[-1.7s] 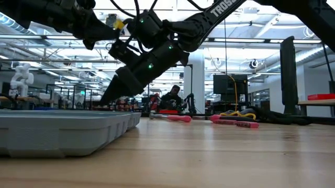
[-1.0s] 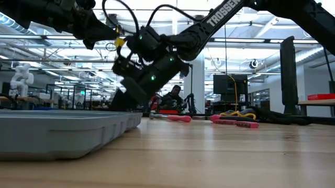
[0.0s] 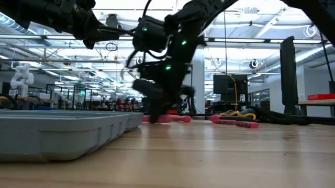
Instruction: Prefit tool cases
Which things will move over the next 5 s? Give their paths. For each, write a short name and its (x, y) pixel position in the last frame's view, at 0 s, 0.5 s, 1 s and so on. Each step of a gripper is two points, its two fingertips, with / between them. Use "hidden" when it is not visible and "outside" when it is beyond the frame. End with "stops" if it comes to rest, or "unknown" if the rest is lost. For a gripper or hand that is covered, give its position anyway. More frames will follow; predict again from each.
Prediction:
gray plastic tool case: (61, 133) (61, 133) (61, 133) (61, 133) (62, 133) (65, 131) (67, 128) (83, 124) (100, 123) (104, 123) (105, 123)
pink-handled bit screwdriver: (149, 119) (179, 120) (191, 120) (190, 120) (188, 120) (188, 120) (188, 120) (190, 120) (189, 121) (186, 121) (186, 121)
pink tape measure: hidden hidden hidden hidden hidden hidden (3, 116) (43, 116) (66, 116) (69, 116) (70, 116)
robot's left gripper: (119, 35)/(119, 35) (119, 32)/(119, 32) (118, 36)/(118, 36) (98, 90)/(98, 90) (100, 110)/(100, 110) (125, 98)/(125, 98) (132, 58)/(132, 58) (122, 50)/(122, 50) (121, 52)/(121, 52) (118, 81)/(118, 81) (117, 113)/(117, 113)
robot's right gripper: (157, 126)/(161, 125) (197, 122)/(201, 122) (196, 108)/(208, 111) (201, 75)/(204, 77) (165, 70)/(165, 70) (150, 78)/(150, 78) (126, 115)/(126, 115) (138, 120)/(138, 120) (142, 115)/(142, 115) (144, 71)/(144, 71) (159, 84)/(161, 87)

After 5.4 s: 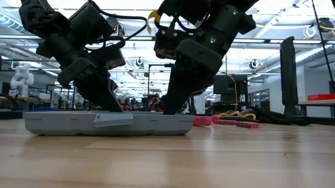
gray plastic tool case: (108, 123) (108, 123) (101, 123) (99, 123) (104, 123) (107, 123) (109, 122) stops
black electrical tape roll: hidden hidden hidden hidden hidden hidden (210, 100) (222, 122) (227, 126) stops
pink tape measure: (72, 116) (70, 116) (65, 116) (63, 116) (69, 116) (72, 116) (74, 116) stops
robot's right gripper: (165, 116)/(166, 116) (168, 117)/(169, 118) (171, 131)/(171, 131) (165, 130)/(165, 130) (163, 121)/(163, 121) (161, 108)/(161, 108) (200, 91)/(200, 91) (222, 126)/(222, 126) (221, 114)/(220, 113) (170, 63)/(171, 68) (121, 95)/(123, 98)

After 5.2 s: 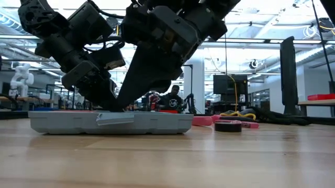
hex key set in pink holder: hidden hidden hidden hidden (161, 91) (240, 108) (270, 124) (268, 128) stops
robot's left gripper: (122, 115)/(122, 115) (122, 115)/(122, 115) (122, 115)/(122, 115) (122, 115)/(122, 115) (121, 115)/(121, 115) (122, 115)/(122, 115) (122, 115)/(122, 115) (122, 114)/(122, 114) (129, 101)/(129, 101) (116, 68)/(116, 68) (94, 89)/(94, 89)
robot's right gripper: (117, 98)/(118, 102) (111, 111)/(113, 114) (111, 120)/(112, 121) (103, 96)/(103, 96) (145, 79)/(145, 79) (237, 98)/(237, 98) (251, 113)/(251, 113) (249, 107)/(247, 109) (220, 68)/(220, 72) (136, 40)/(138, 43) (111, 111)/(113, 111)

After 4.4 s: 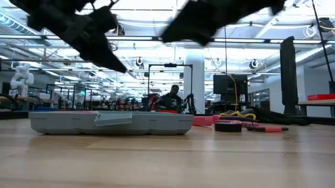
gray plastic tool case: (111, 123) (111, 123) (110, 123) (109, 123) (108, 123) (108, 123) (106, 123) (97, 123) (89, 123) stops
pink tape measure: (76, 116) (76, 116) (75, 116) (74, 116) (73, 116) (72, 116) (70, 116) (61, 116) (53, 115) stops
robot's left gripper: (124, 69)/(124, 69) (94, 86)/(94, 86) (97, 101)/(97, 101) (100, 114)/(100, 114) stops
robot's right gripper: (157, 35)/(158, 39) (111, 106)/(113, 106) (105, 102)/(108, 102) (104, 99)/(106, 100) (97, 108)/(100, 108) (96, 105)/(97, 106) (98, 109)/(99, 110) (87, 119)/(88, 119) (82, 89)/(82, 89) (87, 102)/(89, 102) (93, 112)/(96, 112)

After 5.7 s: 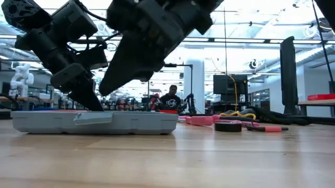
gray plastic tool case: (94, 123) (93, 123) (87, 123) (90, 123) (90, 123) (90, 123) (86, 123) (81, 123) (88, 122) stops
pink tape measure: (60, 115) (58, 115) (51, 115) (55, 115) (55, 115) (54, 115) (51, 115) (47, 115) (54, 115) stops
robot's right gripper: (100, 88)/(101, 91) (98, 112)/(100, 114) (101, 147)/(101, 146) (95, 106)/(95, 105) (102, 95)/(102, 95) (98, 116)/(100, 116) (98, 141)/(98, 140) (93, 114)/(93, 114) (97, 88)/(97, 88) (101, 98)/(101, 97) (94, 132)/(95, 130)

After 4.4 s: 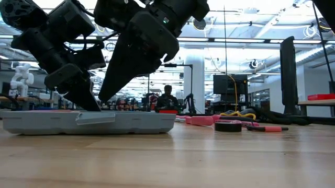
gray plastic tool case: (88, 122) (85, 122) (92, 118) (98, 108) (105, 98) (111, 88) (113, 100) (115, 111) (116, 119) stops
pink tape measure: (54, 115) (51, 115) (60, 111) hidden hidden hidden hidden hidden (240, 79) (287, 102) (301, 113)
robot's left gripper: (99, 114)/(99, 114) (99, 114)/(99, 114) (99, 114)/(99, 114) (99, 114)/(99, 114) (99, 114)/(99, 114) (99, 114)/(99, 114) (105, 99)/(105, 99) (106, 82)/(106, 82) (107, 79)/(107, 79) stops
robot's right gripper: (101, 96)/(102, 95) (93, 132)/(94, 128) (95, 89)/(95, 89) (107, 42)/(107, 42) (96, 48)/(96, 48) (108, 57)/(108, 57) (112, 51)/(112, 51) (168, 21)/(168, 21) (243, 36)/(243, 36) (283, 64)/(283, 64) (295, 97)/(295, 97)

